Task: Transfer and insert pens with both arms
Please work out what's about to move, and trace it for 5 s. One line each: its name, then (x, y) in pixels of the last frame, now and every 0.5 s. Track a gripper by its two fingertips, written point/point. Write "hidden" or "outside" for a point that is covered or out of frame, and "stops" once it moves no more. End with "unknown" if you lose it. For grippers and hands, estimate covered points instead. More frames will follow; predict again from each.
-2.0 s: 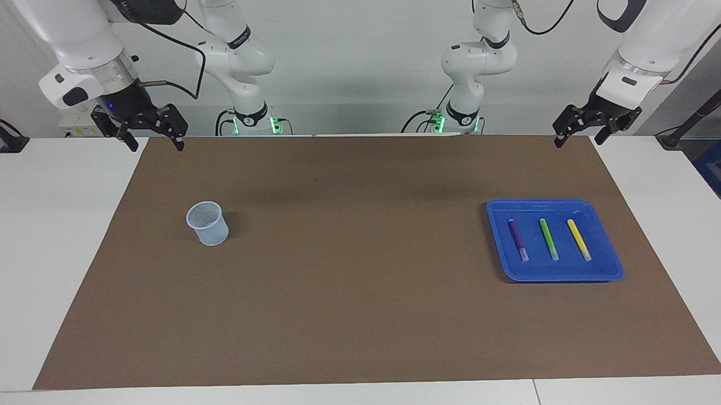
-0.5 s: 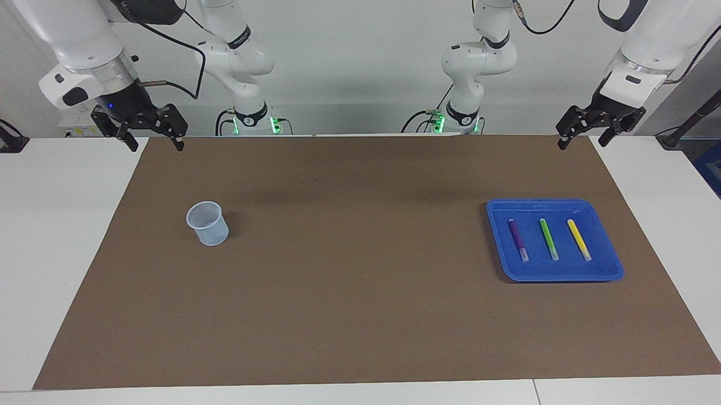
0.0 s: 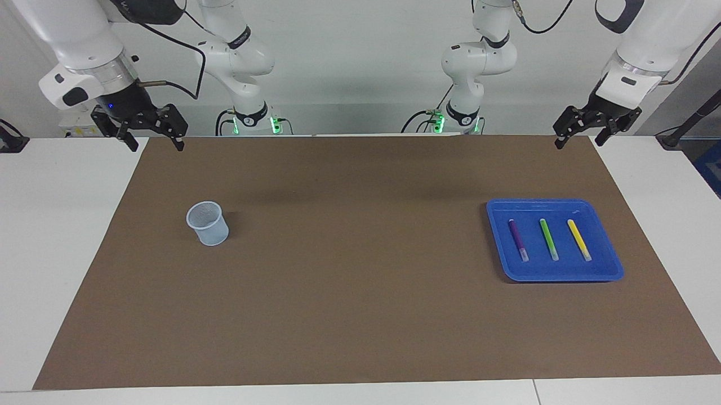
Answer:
robot's left gripper: (561, 146)/(598, 143) (560, 148)/(597, 145) (548, 149)/(585, 147) (541, 149)/(578, 147) (542, 149)/(579, 148) (544, 151)/(580, 149) (543, 159)/(580, 157) (545, 178)/(580, 175) (543, 212)/(576, 208) (538, 233)/(570, 229) (527, 249)/(557, 245)
robot's right gripper: (137, 148)/(180, 148) (140, 148)/(182, 148) (140, 148)/(183, 148) (140, 148)/(183, 148) (140, 148)/(182, 148) (140, 148)/(182, 148) (140, 148)/(182, 148) (140, 148)/(182, 148) (141, 149)/(183, 148) (169, 158)/(209, 156) (220, 159)/(256, 153)

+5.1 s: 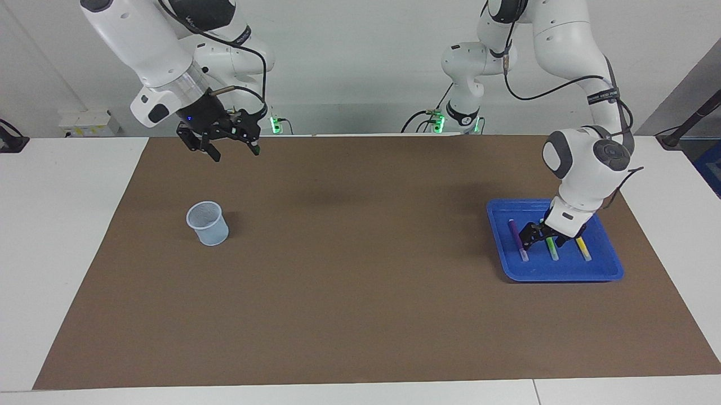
purple pen: (518, 240) (518, 240) (518, 240) (518, 240) (521, 239) (512, 216) (454, 198) (402, 180) (382, 170) stops
robot's left gripper: (526, 250)/(556, 246) (517, 252)/(544, 249) (512, 251)/(533, 248) (519, 251)/(524, 250) (529, 245)/(534, 245) (516, 228)/(520, 225) (464, 210)/(466, 206) (404, 190)/(406, 185) (390, 179)/(391, 174) stops
robot's right gripper: (222, 158)/(258, 152) (238, 162)/(273, 155) (245, 162)/(279, 158) (267, 160)/(301, 156) (282, 163)/(314, 158) (303, 171)/(334, 165) (323, 168)/(355, 155) (351, 167)/(379, 151) (356, 177)/(384, 160) (364, 174)/(389, 158) (371, 172)/(385, 163)

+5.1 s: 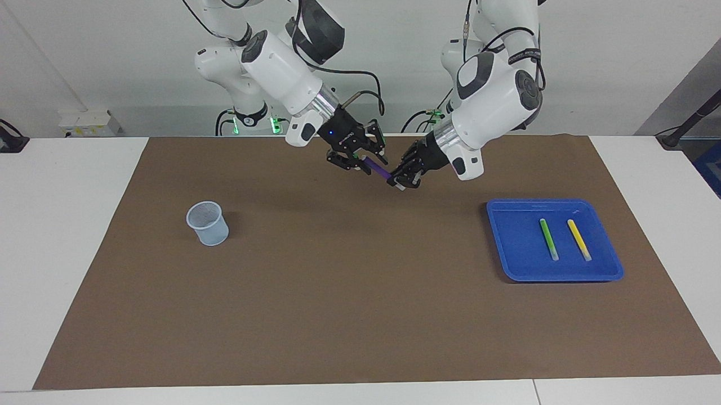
purple pen: (384, 173) (385, 172) (385, 172) (373, 173) (309, 183) (258, 185) (222, 192) (205, 197) (203, 200) (204, 204) (214, 216)
robot's left gripper: (391, 184)/(392, 179) (392, 183)/(393, 178) (392, 183)/(394, 176) (396, 185)/(401, 159) (434, 202)/(435, 177) (494, 211)/(499, 190) (525, 208)/(544, 195) (537, 215)/(566, 209) (538, 230)/(570, 230) (539, 245)/(570, 247) (537, 247)/(563, 249)
robot's right gripper: (371, 172)/(384, 164) (374, 170)/(381, 166) (375, 169)/(381, 165) (357, 174)/(364, 170) (295, 180)/(303, 177) (244, 180)/(251, 179) (212, 187)/(220, 187) (196, 192)/(204, 191) (196, 194)/(203, 193) (197, 201)/(204, 201) (191, 205)/(213, 205)

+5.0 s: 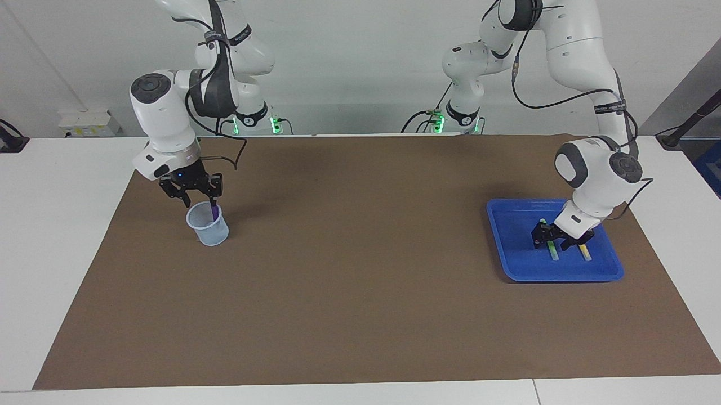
green pen: (549, 240) (549, 240) (545, 239) (526, 218) (485, 194) (441, 183) (405, 177) (374, 167) (370, 169) stops
robot's left gripper: (537, 247)/(563, 249) (542, 247)/(555, 248) (545, 247)/(550, 247) (534, 232)/(539, 231) (492, 202)/(496, 200) (435, 190)/(438, 186) (400, 185)/(402, 181) (380, 176)/(381, 172) stops
robot's right gripper: (191, 205)/(212, 205) (188, 204)/(217, 203) (189, 190)/(218, 189) (228, 178)/(255, 173) (263, 172)/(288, 159) (298, 168)/(321, 150) (328, 166)/(351, 146) (341, 170)/(364, 151) (352, 168)/(363, 159) stops

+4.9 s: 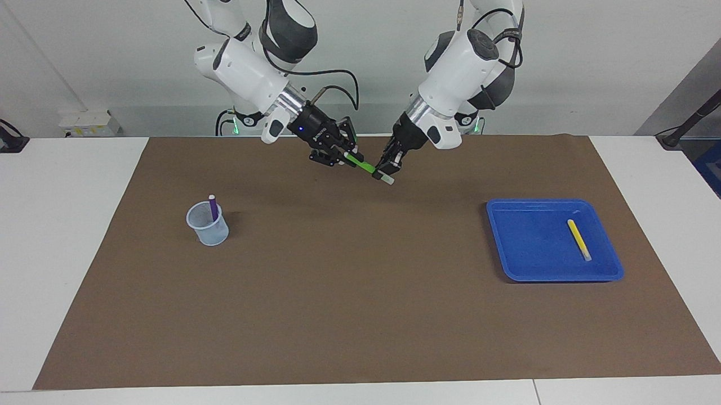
green pen: (370, 169) (361, 173) (333, 183) (270, 192) (235, 194) (200, 197) (196, 200) (198, 203) (200, 207) (207, 217) (208, 224)
robot's left gripper: (376, 177)/(377, 173) (376, 179)/(379, 165) (426, 197)/(427, 173) (503, 196)/(513, 179) (546, 197)/(573, 190) (560, 232)/(593, 231) (570, 245)/(601, 246) (566, 250)/(597, 251) (566, 252)/(594, 252) (574, 253)/(586, 253) (576, 252)/(581, 252)
robot's right gripper: (356, 165)/(362, 160) (351, 169)/(357, 164) (321, 180)/(327, 176) (263, 188)/(271, 186) (215, 188)/(224, 186) (187, 188)/(196, 187) (184, 189)/(193, 188) (190, 195)/(198, 194) (194, 201)/(201, 201) (182, 203)/(213, 200) (177, 193)/(214, 190)

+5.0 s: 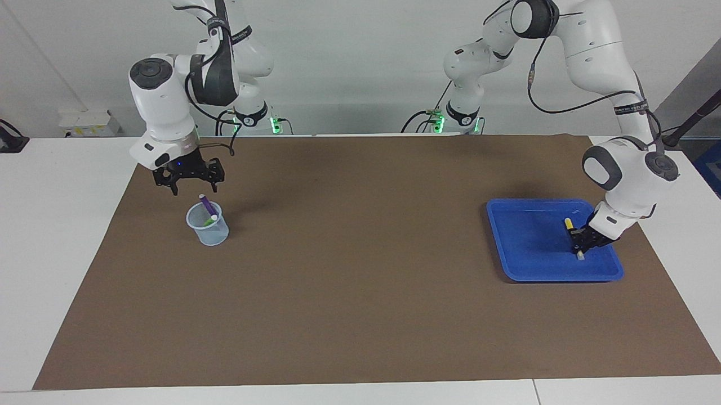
yellow pen: (575, 239) (560, 237) (518, 195) (445, 175) (408, 166) (360, 162) (355, 168) stops
robot's left gripper: (576, 252)/(581, 252) (558, 249)/(563, 247) (527, 210)/(530, 207) (454, 188)/(456, 184) (400, 175)/(401, 171) (367, 177)/(367, 172) stops
robot's right gripper: (177, 193)/(214, 191) (188, 180)/(224, 177) (213, 170)/(246, 163) (259, 163)/(289, 149) (291, 159)/(318, 139) (309, 156)/(335, 133) (322, 163)/(349, 141) (324, 171)/(349, 152) (334, 176)/(355, 160) (344, 172)/(353, 165) (346, 170)/(353, 165)

